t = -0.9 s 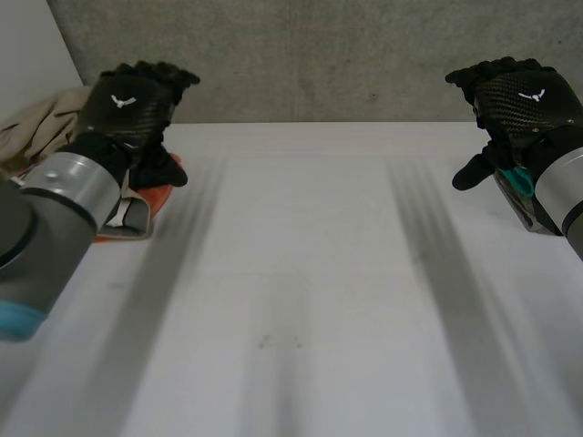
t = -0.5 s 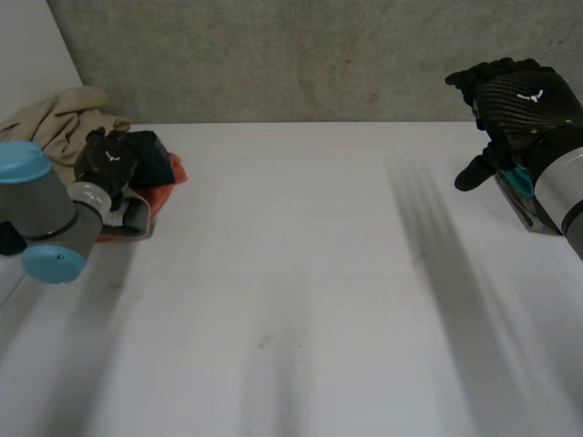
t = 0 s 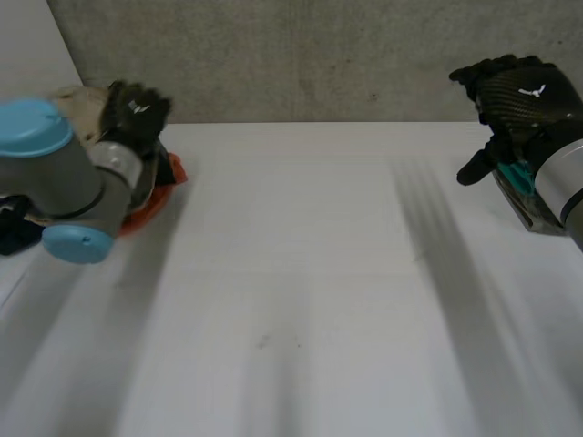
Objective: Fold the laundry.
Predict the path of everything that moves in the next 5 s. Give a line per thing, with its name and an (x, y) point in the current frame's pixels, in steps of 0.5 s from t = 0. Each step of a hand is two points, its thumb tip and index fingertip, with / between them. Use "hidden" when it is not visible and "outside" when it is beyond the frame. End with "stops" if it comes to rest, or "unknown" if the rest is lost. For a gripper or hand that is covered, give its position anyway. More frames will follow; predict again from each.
khaki shorts: (80, 153) (271, 234) (257, 235) (281, 238) (317, 238) (329, 245) (334, 252) (337, 281) (333, 290) (329, 293) (323, 291)
left robot hand: (149, 144)/(168, 105) (373, 264)/(424, 182) (219, 221)/(247, 139) (186, 227)/(221, 150) (194, 241)/(234, 168) (220, 226)/(252, 169) (252, 204)/(271, 166) (297, 261)/(317, 231) (247, 288)/(282, 234) (208, 277)/(244, 218) (213, 237)/(232, 201)
right robot hand: (460, 180)/(451, 76) (495, 170)/(488, 70) (424, 257)/(390, 170) (370, 271)/(335, 195) (425, 273)/(394, 229) (445, 244)/(418, 211) (456, 208)/(433, 181) (432, 197)/(405, 154) (405, 277)/(387, 208) (395, 315)/(385, 257) (384, 303)/(373, 264)

